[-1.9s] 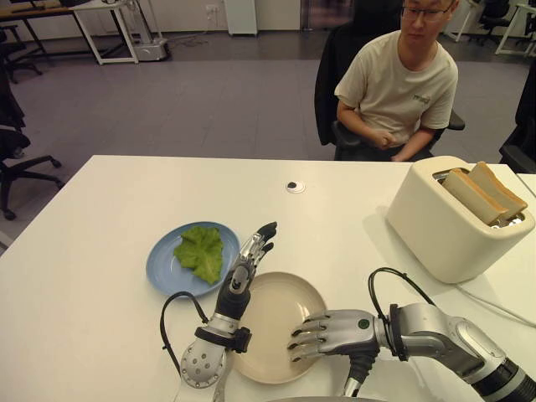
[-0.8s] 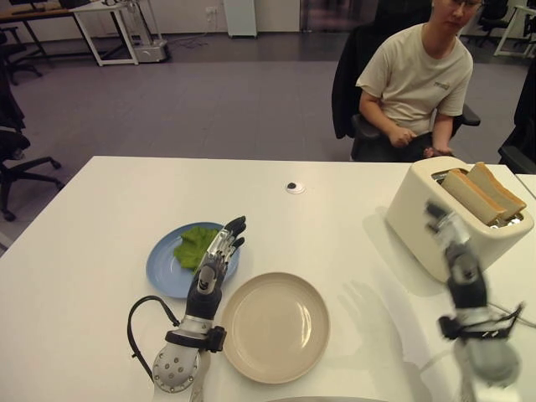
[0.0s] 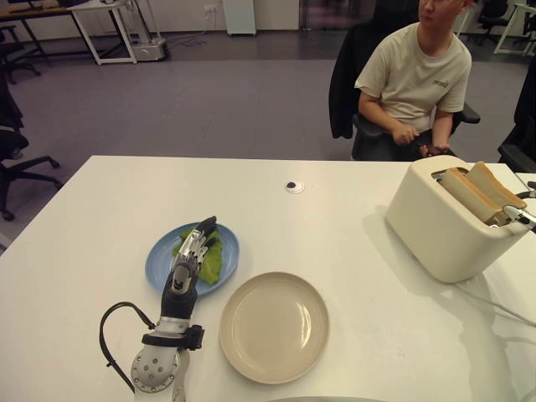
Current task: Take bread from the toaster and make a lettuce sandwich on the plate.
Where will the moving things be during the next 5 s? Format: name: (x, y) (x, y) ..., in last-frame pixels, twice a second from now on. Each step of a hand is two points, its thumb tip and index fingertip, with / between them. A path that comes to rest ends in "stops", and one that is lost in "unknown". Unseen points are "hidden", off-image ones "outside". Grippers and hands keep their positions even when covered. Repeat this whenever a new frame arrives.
white bread slice: (492, 195) (488, 192) (488, 192) (489, 193) (490, 193) (497, 159) (465, 166) (377, 245) (288, 324) (272, 335) (275, 330)
black smartphone: hidden (425, 125) (421, 125) (422, 124) (426, 120) (427, 122) (428, 125) (433, 126) (439, 126) (441, 127) (443, 128)
left robot hand: (183, 268)/(215, 218) (182, 270)/(216, 219) (181, 270)/(215, 219) (180, 271)/(215, 219) (180, 271)/(215, 219) (181, 271)/(216, 219) (187, 268)/(213, 218) (199, 260)/(205, 216) (212, 252)/(197, 214) (210, 256)/(196, 225) (204, 263)/(198, 239)
right robot hand: (505, 209)/(517, 195) (497, 209)/(502, 186) (500, 196)/(502, 185) (493, 195)/(500, 181) (495, 201)/(501, 185) (510, 159)/(516, 151) (483, 153)/(488, 151) (389, 220)/(389, 215) (294, 287)/(290, 279) (303, 269)/(282, 264) (338, 230)/(298, 230)
human hand on the left: (418, 133)/(412, 139) (420, 116)/(425, 131) (417, 122)/(423, 131) (416, 118)/(425, 129) (417, 115)/(425, 123) (417, 117)/(422, 126) (420, 119)/(422, 129) (426, 120)/(428, 130) (432, 121)/(434, 131) (435, 122)/(437, 132) (438, 124)/(438, 133)
human hand on the right: (425, 148)/(421, 153) (430, 118)/(420, 131) (435, 147)/(435, 156) (433, 152)/(438, 160) (433, 146)/(445, 155) (436, 150)/(446, 159) (436, 154)/(441, 163) (428, 155)/(430, 163) (421, 156)/(420, 163) stops

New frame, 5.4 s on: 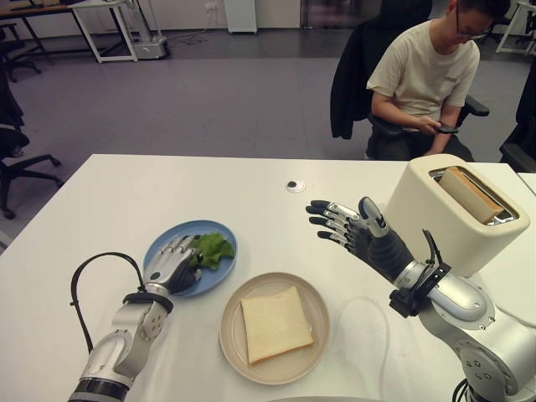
white bread slice: (469, 198) (469, 198) hidden hidden (469, 198) (470, 197) (469, 196) (472, 169) (431, 166) (324, 255) (279, 304)
green lettuce leaf: (207, 251) (226, 235) (272, 288) (279, 306) (276, 309) (276, 310) (276, 310) (276, 310) (276, 310) (276, 310) (276, 314)
black smartphone: (445, 129) (447, 129) (449, 130) (455, 130) (453, 130) (438, 129) (428, 126) stops
left robot hand: (199, 268)/(199, 250) (220, 247)/(220, 231) (262, 300)/(268, 283) (282, 334)/(284, 286) (287, 341)/(283, 272) (281, 326)/(273, 260) (281, 326)/(274, 260) (283, 326)/(275, 260) (283, 323)/(273, 247) (282, 327)/(275, 234) (288, 341)/(285, 242)
right robot hand: (365, 199)/(311, 203) (369, 194)/(316, 198) (458, 135)/(387, 144) (494, 143)/(461, 141) (492, 174)/(491, 158) (467, 202)/(471, 180) (466, 205)/(478, 183) (484, 176)/(490, 155) (462, 168)/(464, 148) (352, 248)/(351, 227) (301, 294)/(297, 276)
human hand on the left: (440, 125)/(439, 133) (442, 125)/(441, 133) (444, 125)/(443, 134) (450, 127)/(450, 135) (449, 127)/(448, 136) (434, 126)/(432, 135) (424, 124)/(422, 131) stops
human hand on the right: (425, 156)/(422, 162) (426, 155)/(423, 162) outside outside (442, 155)/(443, 164) (428, 157)/(428, 164) (412, 158)/(414, 165) stops

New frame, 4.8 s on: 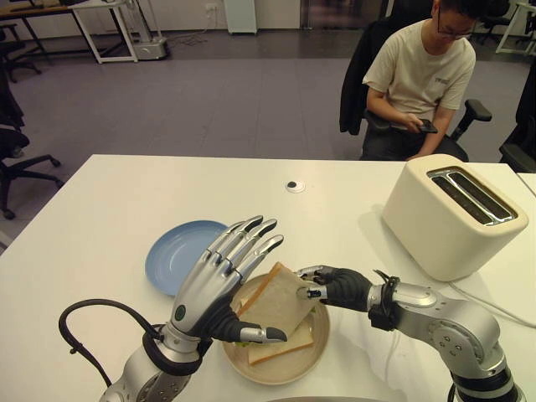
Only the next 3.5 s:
white bread slice: (276, 325) (275, 332) (276, 332) (276, 332) (284, 319) (290, 295) (294, 255) (297, 214)
white bread slice: (277, 302) (281, 307) (277, 305) (279, 306) (284, 293) (288, 271) (290, 236) (291, 201)
green lettuce leaf: (276, 311) (275, 320) (277, 322) (277, 322) (282, 311) (288, 289) (295, 251) (301, 214)
beige plate: (275, 327) (272, 335) (274, 333) (274, 333) (282, 319) (289, 294) (295, 254) (301, 214)
left robot hand: (286, 338)/(283, 238) (291, 345)/(287, 247) (291, 344)/(287, 249) (248, 347)/(267, 322) (239, 358)/(254, 336) (245, 341)/(257, 327) (273, 283)/(285, 286) (301, 225)/(312, 244)
right robot hand: (300, 293)/(296, 274) (302, 296)/(298, 278) (316, 247)/(292, 257) (342, 336)/(317, 322) (325, 369)/(306, 351) (325, 363)/(309, 342) (349, 297)/(334, 276) (373, 232)/(358, 210)

